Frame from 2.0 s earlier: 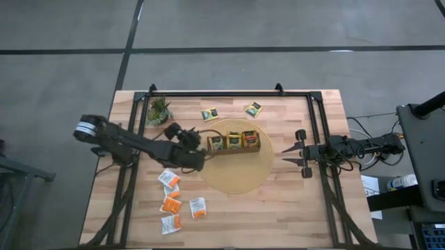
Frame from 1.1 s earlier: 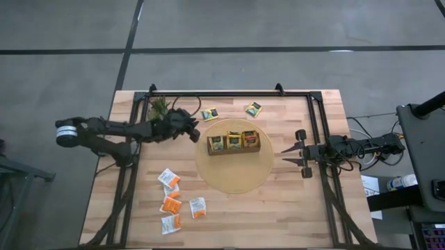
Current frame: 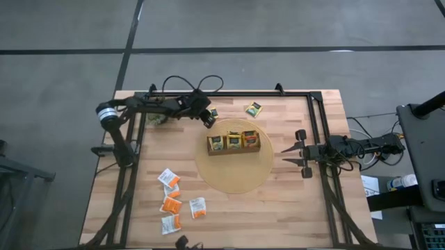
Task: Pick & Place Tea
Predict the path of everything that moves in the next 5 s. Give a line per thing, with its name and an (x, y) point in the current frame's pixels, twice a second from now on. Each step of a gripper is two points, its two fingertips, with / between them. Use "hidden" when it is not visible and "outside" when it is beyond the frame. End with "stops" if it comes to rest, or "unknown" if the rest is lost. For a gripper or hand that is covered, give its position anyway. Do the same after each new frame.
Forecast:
robot's left gripper: (209, 111)/(211, 113) (209, 113)/(211, 116) (209, 115)/(209, 115) (211, 114)/(211, 114) (211, 113)/(211, 113) (211, 113)/(211, 113) (210, 112)/(210, 112) (211, 113)/(211, 113) (211, 113)/(211, 113) (215, 116)/(215, 118) (212, 111)/(216, 123)

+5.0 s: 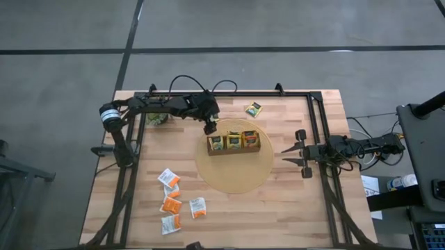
robot's left gripper: (212, 111)/(216, 123) (202, 101)/(209, 114) (201, 101)/(209, 114) (200, 102)/(209, 114) (200, 109)/(210, 120) (202, 110)/(212, 120) (204, 113)/(212, 122) (206, 117)/(206, 118) (208, 114)/(208, 114) (216, 124)/(216, 124) (227, 133)/(227, 133)

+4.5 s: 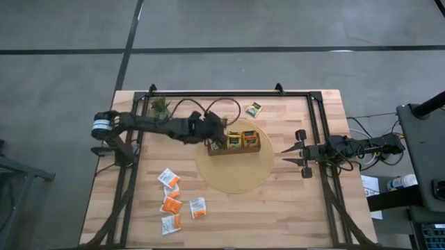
green and yellow tea packet: hidden hidden (231, 138) (232, 139) (230, 138) (231, 136) (226, 134) (220, 130) stops
robot's left gripper: (216, 124)/(216, 124) (227, 133)/(227, 133) (234, 140)/(234, 140) (230, 141)/(230, 141) (231, 142)/(231, 142) (224, 132)/(224, 132) (221, 133)/(221, 133) (214, 126)/(214, 126) (215, 128)/(215, 128) (214, 127)/(214, 127) (211, 125)/(211, 125)
robot's right gripper: (282, 159)/(281, 153) (282, 159)/(281, 153) (282, 159)/(281, 153) (282, 159)/(281, 153) (282, 159)/(282, 153) (282, 159)/(281, 153) (291, 151)/(291, 145) (296, 145)/(295, 139) (283, 144)/(283, 137) (269, 138)/(271, 128) (239, 138)/(244, 129)

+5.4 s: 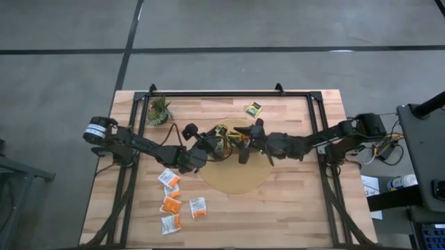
green and yellow tea packet: (221, 131) (222, 133) (222, 133) (224, 134) (233, 137) (233, 145) (233, 156) (232, 162) (232, 167) stops
robot's left gripper: (215, 127)/(215, 127) (218, 129)/(218, 129) (218, 129)/(218, 129) (215, 128)/(218, 132) (206, 127)/(212, 132) (218, 146)/(221, 154) (221, 153)/(222, 162) (223, 160)/(223, 168) (223, 159)/(224, 167) (225, 165)/(225, 170) (225, 168)/(225, 168)
robot's right gripper: (229, 137)/(234, 128) (222, 139)/(226, 131) (224, 136)/(225, 136) (225, 136)/(225, 136) (236, 142)/(236, 142) (238, 151)/(238, 151) (238, 160)/(238, 160) (237, 164)/(237, 164) (235, 167)/(235, 167) stops

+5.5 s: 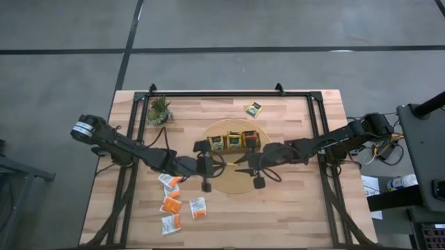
green and yellow tea packet: (229, 164) (226, 163) (223, 161) (220, 160) (222, 157) (224, 154) (227, 151) (229, 146) (232, 142) stops
robot's left gripper: (225, 163)/(225, 163) (218, 154)/(218, 154) (207, 153)/(207, 153) (219, 160)/(219, 160) (218, 158)/(218, 158) (217, 152)/(219, 158) (208, 139)/(212, 149) stops
robot's right gripper: (235, 170)/(234, 165) (243, 169)/(241, 158) (237, 160)/(236, 148) (229, 160)/(229, 149) (229, 156)/(229, 156) (229, 156)/(229, 156) (232, 148)/(232, 147) stops

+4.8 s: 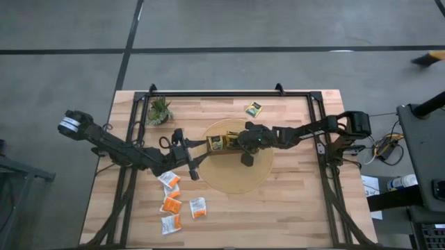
green and yellow tea packet: (216, 143) (216, 143) (216, 143) (216, 143) (216, 143) (216, 143) (216, 143) (217, 143) (220, 148) (230, 143) (232, 141)
robot's left gripper: (206, 140)/(210, 149) (206, 140)/(210, 149) (200, 138)/(204, 147) (188, 139)/(190, 149) stops
robot's right gripper: (233, 146)/(233, 146) (232, 147)/(233, 141) (228, 145)/(230, 136) (219, 141)/(220, 133) (217, 140)/(218, 133) (218, 141)/(219, 135) (217, 138)/(217, 136) (217, 139)/(217, 139) (223, 148)/(223, 148) (233, 142)/(233, 142) (232, 140)/(232, 140)

